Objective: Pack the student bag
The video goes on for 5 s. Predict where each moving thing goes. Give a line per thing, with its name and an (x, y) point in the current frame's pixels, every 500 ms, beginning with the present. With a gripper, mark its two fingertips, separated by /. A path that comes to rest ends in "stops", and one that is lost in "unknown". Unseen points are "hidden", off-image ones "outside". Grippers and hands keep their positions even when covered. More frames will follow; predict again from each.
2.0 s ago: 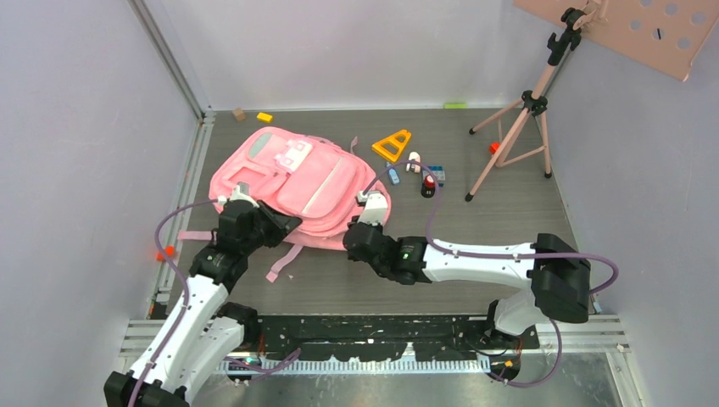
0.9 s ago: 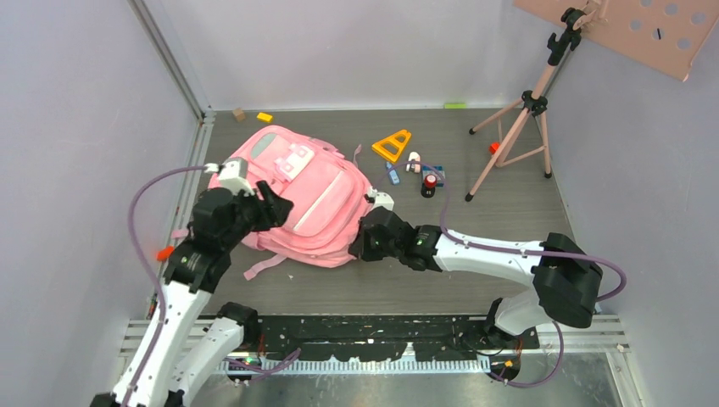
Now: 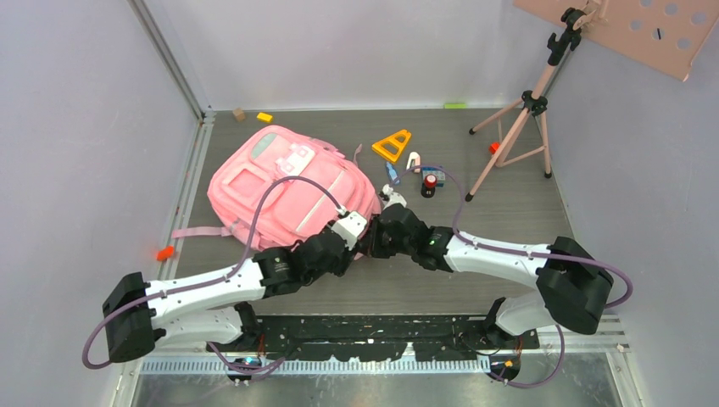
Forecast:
pink backpack: (293, 192) (293, 192) (292, 192) (290, 193) (286, 194) (287, 197) (288, 197) (289, 197) (292, 199) (295, 203) (294, 207)
robot's left gripper: (340, 242)/(351, 252) (343, 243)/(349, 247) (341, 242)/(342, 243) (332, 244)/(333, 245) (315, 244)/(317, 244) (303, 227)/(320, 234) (333, 221)/(353, 232) (344, 217)/(361, 226) (356, 224)/(357, 225) (354, 231)/(355, 232) (341, 240)/(342, 241)
robot's right gripper: (358, 247)/(358, 247) (359, 245)/(359, 245) (365, 234)/(365, 234) (373, 219)/(374, 219) (363, 214)/(363, 214) (367, 216)/(367, 216) (368, 219)/(368, 219) (369, 220)/(369, 220) (375, 223)/(376, 223) (380, 221)/(380, 221) (380, 216)/(380, 216)

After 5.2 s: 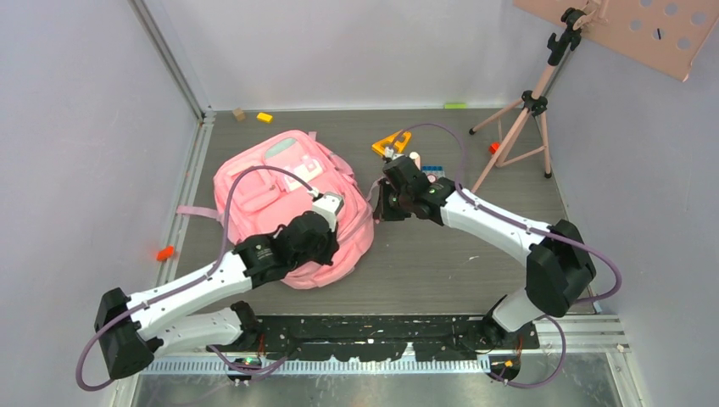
pink backpack: (293, 208) (291, 210) (294, 212) (295, 212) (295, 213) (292, 217) (289, 223) stops
robot's left gripper: (335, 244)/(336, 245) (320, 249)/(322, 250) (331, 228)/(351, 234) (359, 222)/(372, 229) (361, 227)/(362, 227) (343, 239)/(344, 240) (324, 255)/(326, 256) (325, 257)/(326, 258) (320, 254)/(344, 268) (289, 211)/(321, 212) (234, 228)/(266, 212)
robot's right gripper: (379, 215)/(379, 215) (372, 215)/(372, 215) (378, 215)/(378, 215) (379, 215)/(379, 215) (378, 216)/(378, 216) (370, 219)/(370, 219) (364, 219)/(364, 219) (361, 219)/(361, 219) (369, 203)/(381, 203) (350, 191)/(366, 190) (323, 216)/(333, 209)

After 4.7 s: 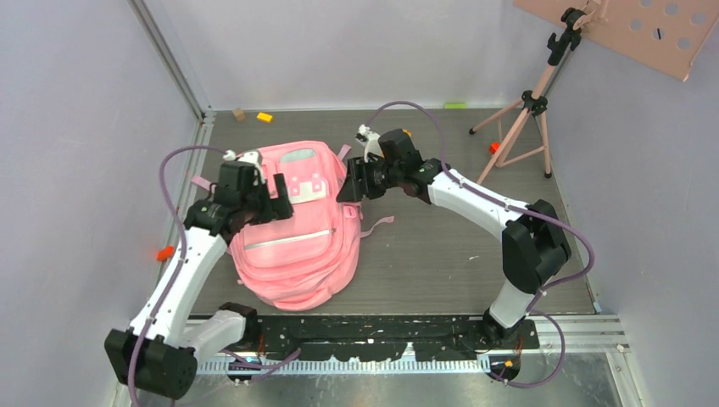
robot's left gripper: (260, 214)/(293, 209) (233, 235)/(264, 218) (235, 246)/(262, 231) (246, 243)/(256, 237) stops
robot's right gripper: (337, 200)/(351, 197) (321, 223)/(330, 216) (325, 233)/(333, 225) (332, 243)/(339, 235) (346, 244)/(353, 237) (346, 244)/(354, 236) (347, 242)/(347, 242) (345, 249)/(345, 249) (342, 261)/(343, 260) (334, 281)/(334, 280) (318, 283)/(318, 282)

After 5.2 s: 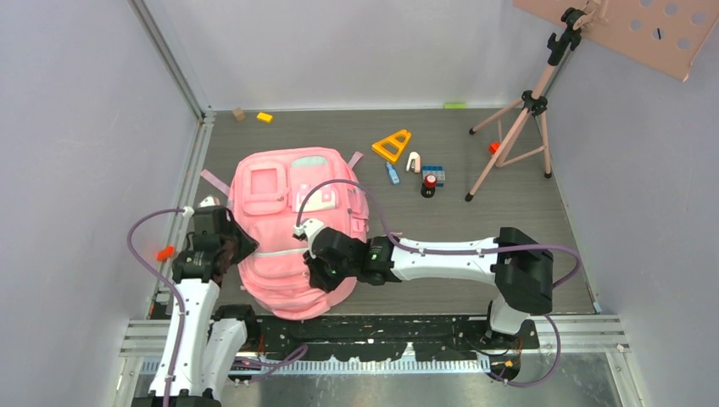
pink backpack: (298, 230) (308, 218) (311, 215) stops
robot's left gripper: (253, 245)/(256, 243) (278, 243)/(281, 242) (285, 241)/(289, 239) (282, 240)/(285, 238) (282, 240)/(285, 238) (273, 239)/(293, 233) (270, 244)/(286, 239) (282, 251)/(285, 250) stops
robot's right gripper: (313, 281)/(313, 281) (335, 260)/(335, 260) (341, 261)/(341, 261) (331, 272)/(331, 272) (330, 271)/(330, 271) (329, 270)/(329, 270) (329, 269)/(329, 269) (331, 270)/(331, 270) (333, 273)/(333, 273) (329, 276)/(330, 276) (323, 280)/(323, 279)

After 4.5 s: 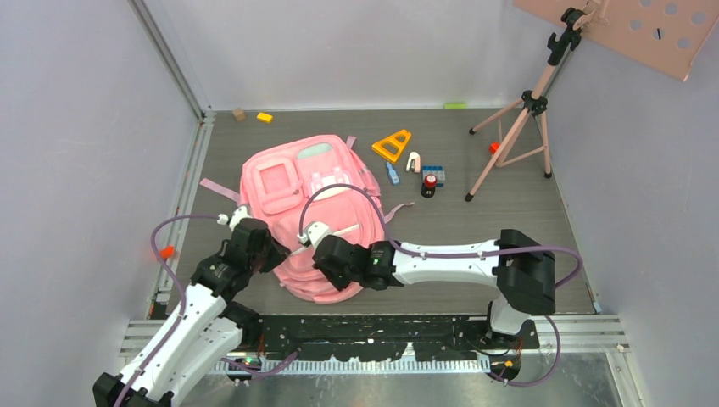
pink backpack: (312, 217) (314, 217) (317, 215) (324, 208) stops
robot's left gripper: (286, 252)/(288, 251) (286, 251)/(287, 250) (291, 240)/(294, 240) (284, 223)/(308, 223) (300, 242)/(322, 249) (308, 259)/(325, 265) (308, 258)/(323, 263) (318, 258)/(320, 258) (314, 255)/(315, 255) (309, 248)/(311, 248) (297, 242)/(298, 242)
robot's right gripper: (328, 277)/(328, 277) (321, 280)/(321, 280) (315, 275)/(323, 265) (362, 216)/(385, 211) (353, 215)/(371, 217) (355, 217)/(371, 218) (357, 218)/(368, 220) (360, 219)/(366, 219) (360, 215)/(365, 216) (361, 210)/(365, 210) (357, 208)/(361, 208)

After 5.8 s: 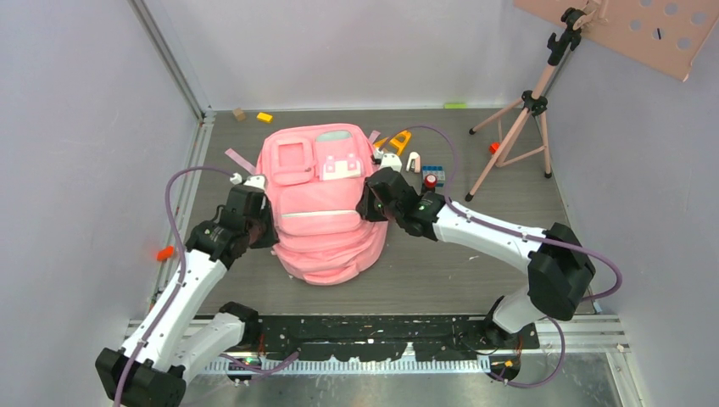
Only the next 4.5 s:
robot's left gripper: (273, 235)/(274, 235) (273, 230)/(275, 230) (273, 228)/(275, 228) (272, 226)/(273, 226) (276, 222)/(278, 223) (270, 202)/(296, 208) (322, 216)/(339, 238) (317, 214)/(335, 238) (310, 201)/(329, 225) (321, 213)/(322, 215)
robot's right gripper: (361, 207)/(365, 207) (347, 213)/(363, 203) (310, 239)/(323, 221) (309, 230)/(309, 230) (312, 231)/(313, 231) (318, 224)/(337, 207) (394, 187)/(421, 183) (405, 193)/(431, 192) (404, 194)/(430, 192) (408, 192)/(436, 192)

